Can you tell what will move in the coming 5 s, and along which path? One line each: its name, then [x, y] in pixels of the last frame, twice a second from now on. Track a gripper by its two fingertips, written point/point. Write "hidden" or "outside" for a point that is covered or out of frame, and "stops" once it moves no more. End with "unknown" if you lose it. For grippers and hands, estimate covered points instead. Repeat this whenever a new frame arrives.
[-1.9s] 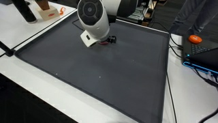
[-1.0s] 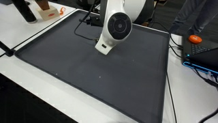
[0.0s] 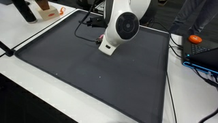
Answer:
gripper: [100, 42]/[112, 39] [100, 40]/[113, 37] [99, 34]/[114, 32] [96, 28]/[112, 29] [96, 21]/[112, 24] [96, 24]/[112, 24] [99, 30]/[112, 24] [103, 32]/[113, 24] [102, 36]/[112, 29] [101, 40]/[111, 33] [102, 40]/[106, 37]

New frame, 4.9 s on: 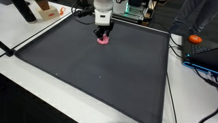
gripper: [102, 40]/[107, 36] [103, 39]/[104, 38] [103, 39]/[104, 38] [102, 38]/[107, 35] [99, 36]/[111, 30] [104, 40]/[115, 34] [104, 44]/[114, 37] [102, 45]/[112, 38] [101, 44]/[111, 37] [101, 44]/[111, 37] [96, 42]/[108, 37]

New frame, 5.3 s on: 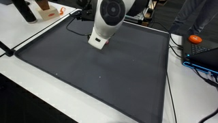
gripper: [93, 40]/[106, 36] [86, 35]/[100, 35] [85, 33]/[97, 36] [87, 29]/[95, 35] [92, 29]/[96, 37] [94, 28]/[94, 37] [98, 30]/[94, 38] [100, 31]/[95, 39] stops

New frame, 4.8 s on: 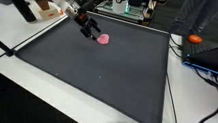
gripper: [100, 32]/[96, 39] [101, 30]/[98, 38] [100, 28]/[99, 36] [100, 26]/[101, 35] [102, 27]/[102, 36] [104, 30]/[105, 39] [104, 34]/[105, 41] [105, 38]/[105, 41] [105, 39]/[105, 40] [105, 39]/[105, 40] [105, 34]/[106, 41]

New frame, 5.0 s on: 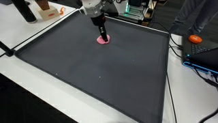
gripper: [105, 34]/[106, 41] [103, 29]/[110, 37] [104, 32]/[115, 38] [103, 38]/[116, 41] [101, 42]/[115, 42] [101, 40]/[114, 39] [102, 42]/[115, 40] [103, 42]/[115, 39] [101, 41]/[114, 40] [95, 37]/[109, 38] [90, 30]/[103, 36]

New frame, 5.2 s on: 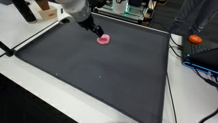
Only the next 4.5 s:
gripper: [88, 30]/[99, 36] [87, 29]/[94, 37] [91, 29]/[93, 37] [94, 30]/[91, 37] [97, 30]/[91, 36] [99, 31]/[92, 37] [99, 31]/[92, 37] [100, 31]/[92, 37] [100, 31]/[94, 36] [102, 30]/[100, 35]

